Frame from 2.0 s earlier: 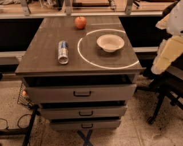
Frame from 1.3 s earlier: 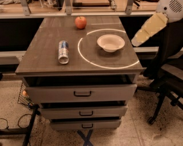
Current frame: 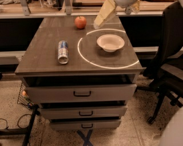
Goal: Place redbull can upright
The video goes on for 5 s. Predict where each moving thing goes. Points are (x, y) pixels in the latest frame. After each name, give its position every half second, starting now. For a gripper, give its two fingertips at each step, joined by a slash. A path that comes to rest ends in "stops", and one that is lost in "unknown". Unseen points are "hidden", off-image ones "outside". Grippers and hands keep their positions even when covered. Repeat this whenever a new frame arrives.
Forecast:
robot gripper with yellow fingers: (96, 27)/(137, 12) (88, 27)/(131, 16) (81, 28)/(124, 20) (73, 28)/(116, 24) (64, 32)/(105, 28) (56, 37)/(96, 33) (53, 41)/(91, 37) (51, 44)/(89, 41) (50, 47)/(87, 45) (49, 49)/(86, 46) (48, 51)/(85, 48)

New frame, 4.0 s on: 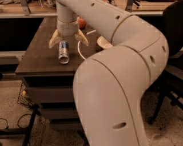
blue and silver Red Bull can: (63, 52) (63, 52) (63, 52) (63, 52) (64, 52) (65, 52) (66, 52) (67, 50) (74, 45) (82, 41) (86, 38)
robot gripper with yellow fingers: (50, 47)/(87, 45) (49, 49)/(86, 46) (48, 51)/(85, 48) (52, 53)/(82, 49) (55, 53)/(79, 50) (57, 53)/(76, 50) (60, 53)/(73, 49) (60, 51)/(74, 47) (66, 45)/(80, 41) (73, 39)/(86, 36) (77, 38)/(87, 33)

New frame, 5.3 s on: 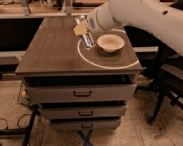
blue and silver Red Bull can: (85, 33) (80, 20) (72, 14) (64, 15) (61, 18) (62, 25) (61, 34) (58, 39) (54, 42) (57, 43) (63, 41)
robot gripper with yellow fingers: (75, 33)/(85, 28) (70, 18)/(81, 15) (63, 11)/(74, 9) (54, 11)/(66, 9) (52, 15)/(63, 12) (52, 23)/(63, 19) (52, 33)/(63, 28) (49, 38)/(60, 32) (46, 42)/(55, 36) (49, 43)/(58, 37) (55, 41)/(65, 35)

